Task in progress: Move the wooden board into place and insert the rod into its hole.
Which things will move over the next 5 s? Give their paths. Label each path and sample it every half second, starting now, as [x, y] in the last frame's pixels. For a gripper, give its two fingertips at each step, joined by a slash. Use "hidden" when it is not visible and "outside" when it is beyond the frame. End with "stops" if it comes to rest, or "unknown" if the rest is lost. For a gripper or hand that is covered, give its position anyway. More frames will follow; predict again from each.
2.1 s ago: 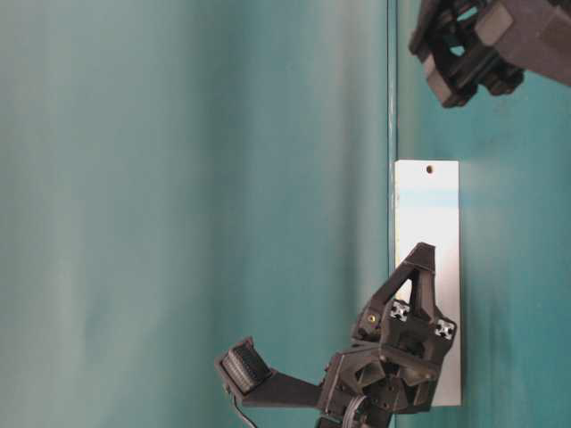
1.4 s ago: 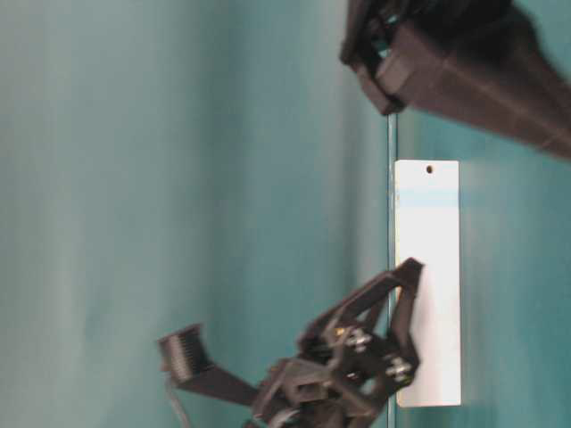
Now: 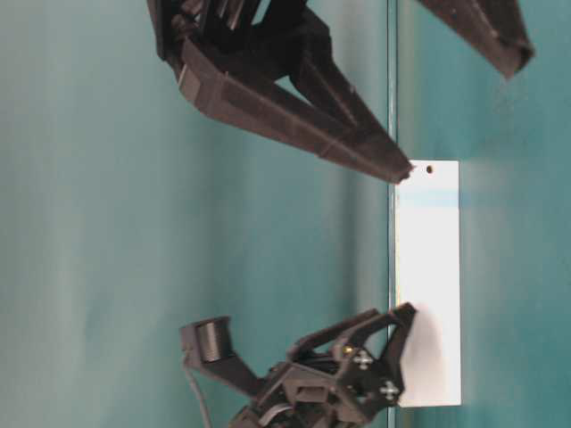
white wooden board: [427, 283] [427, 283] [428, 283] [423, 282] [388, 266] [381, 196] [474, 119] [509, 87] [534, 67] [538, 66] [539, 66]
left gripper: [404, 176]/[520, 66] [385, 189]/[497, 84] [384, 189]/[497, 84] [366, 186]/[474, 81] [281, 167]/[362, 60] [206, 156]/[261, 47] [198, 153]/[246, 40] [196, 151]/[244, 42] [198, 148]/[246, 41] [200, 147]/[248, 40] [201, 148]/[250, 39]
right gripper: [410, 307]/[375, 312] [458, 309]/[397, 320] [461, 300]/[401, 314] [450, 296]/[401, 311] [415, 278]/[366, 295] [415, 206]/[361, 227] [514, 99]/[450, 126] [549, 38]/[494, 60] [569, 0]/[526, 17] [569, 0]/[532, 16] [569, 13]/[530, 30]

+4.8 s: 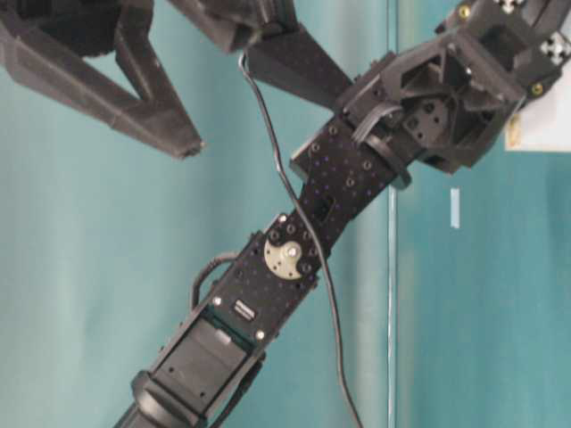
left gripper: [195, 150]/[244, 42] [209, 144]/[261, 34] [223, 138]/[281, 26] [276, 130]/[339, 20] [390, 150]/[470, 53] [509, 221]/[569, 135] [569, 272]/[569, 187] outside outside outside outside
right gripper: [569, 0]/[531, 16] [569, 33]/[528, 53] [569, 70]/[525, 97] [569, 96]/[524, 129] [569, 99]/[526, 129] [569, 108]/[525, 139] [569, 118]/[523, 153] [569, 121]/[521, 159] stops

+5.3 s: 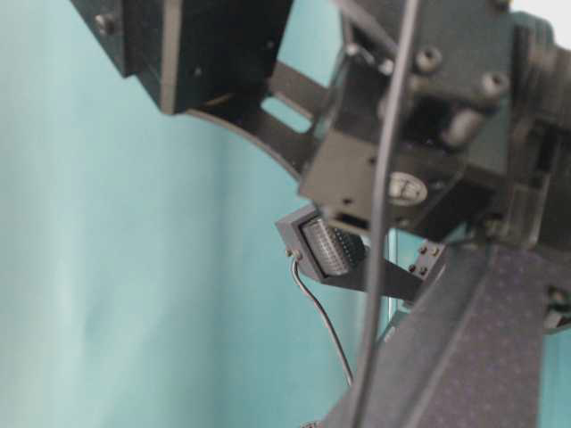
small wooden rod: hidden hidden [413, 276] [253, 199] [231, 117] [321, 78] [395, 77] [450, 83] [503, 89] [505, 89] [506, 77]
left gripper: outside outside [412, 348]/[425, 315] [234, 246]/[249, 224] [205, 147]/[221, 133] [296, 99]/[312, 89] [370, 97]/[386, 88] [425, 104]/[441, 94] [477, 111]/[495, 100] [479, 110]/[498, 99] [489, 92]/[508, 80]
right gripper: [569, 121]/[521, 159] [569, 121]/[521, 159] [569, 121]/[521, 159] [569, 121]/[521, 159] [569, 118]/[520, 158] [569, 116]/[520, 157] [569, 114]/[518, 156] [569, 112]/[516, 154] [569, 110]/[514, 152] [569, 109]/[514, 151] [569, 108]/[522, 143]

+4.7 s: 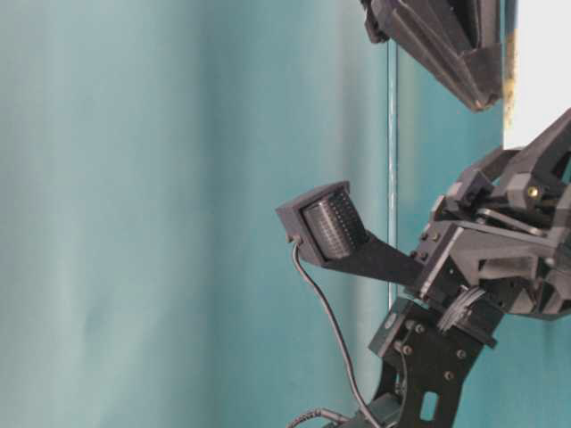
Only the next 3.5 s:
small wooden rod: [505, 88] [506, 71] [501, 84] [501, 67] stops
left gripper: [479, 109]/[499, 98] [495, 82]/[514, 71] [489, 98]/[508, 86] [479, 75]/[505, 61] [412, 85]/[445, 61] [385, 84]/[416, 60] [398, 57]/[430, 30] outside
right gripper: [569, 109]/[514, 151] [569, 107]/[526, 138] [569, 107]/[516, 146] [569, 106]/[527, 135] [569, 106]/[528, 134] [569, 106]/[526, 132] [569, 132]/[521, 147] [566, 170]/[505, 177]

